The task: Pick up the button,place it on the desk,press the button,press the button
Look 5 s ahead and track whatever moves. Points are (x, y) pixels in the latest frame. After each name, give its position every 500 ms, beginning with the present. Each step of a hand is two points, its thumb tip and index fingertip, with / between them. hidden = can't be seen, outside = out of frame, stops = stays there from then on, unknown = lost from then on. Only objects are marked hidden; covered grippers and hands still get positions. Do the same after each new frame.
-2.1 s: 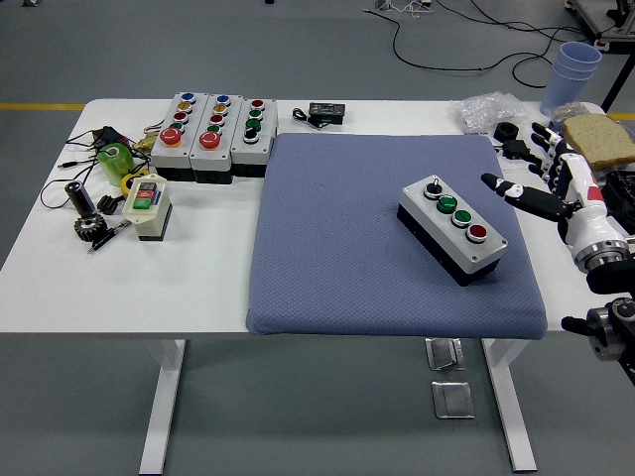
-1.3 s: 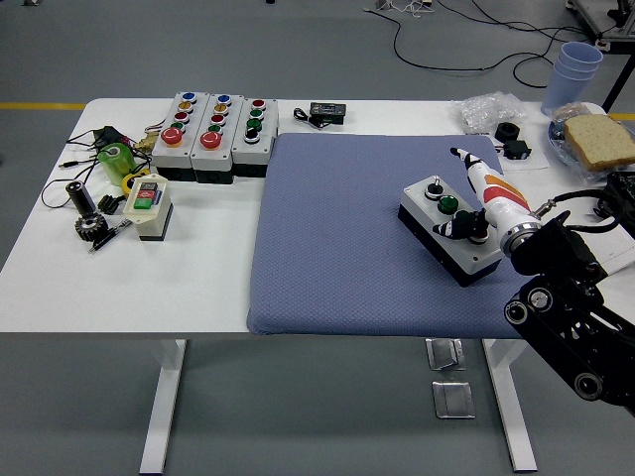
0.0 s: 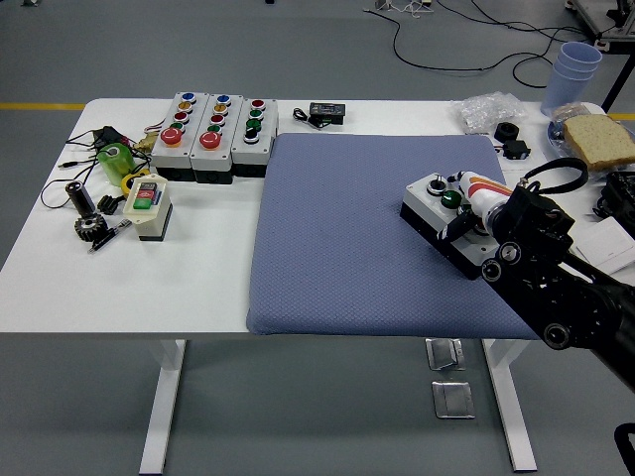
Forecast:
grey four-button control box: (456, 226) (455, 229) (461, 228) (447, 218) (404, 204) (395, 239) (397, 258) (406, 261) (411, 261) stops
white and black robot hand: (440, 239)/(449, 179) (443, 248)/(456, 186) (449, 247)/(463, 186) (437, 242)/(444, 176) (400, 238)/(388, 163) (401, 270)/(368, 202) (405, 285)/(366, 222) (409, 291)/(376, 227) (414, 290)/(381, 227) (414, 292)/(381, 227) (401, 285)/(370, 211)

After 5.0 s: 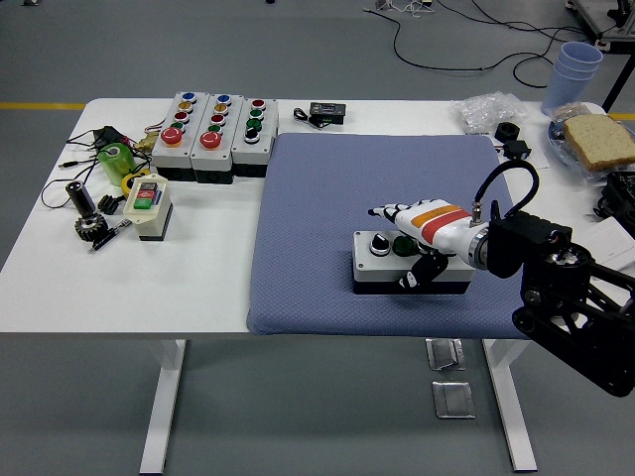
white and black robot hand: (401, 285)/(370, 211) (410, 220)/(416, 135) (450, 224)/(457, 173) (458, 250)/(455, 222) (451, 256)/(449, 229) (451, 263)/(450, 237) (450, 267)/(451, 241) (448, 264)/(449, 238) (432, 264)/(432, 238) (422, 267)/(423, 241) (420, 271)/(421, 245)

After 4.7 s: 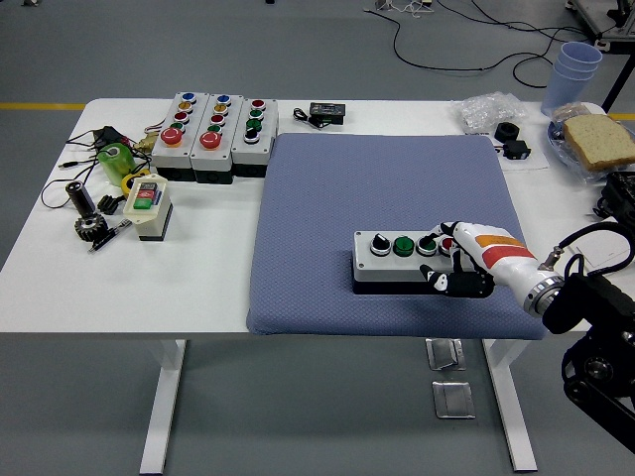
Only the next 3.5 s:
white and black robot hand: (422, 268)/(423, 242) (420, 274)/(421, 247) (442, 211)/(444, 187) (490, 180)/(481, 141) (543, 189)/(520, 152) (569, 196)/(541, 167) (571, 191)/(542, 164) (578, 189)/(545, 162)

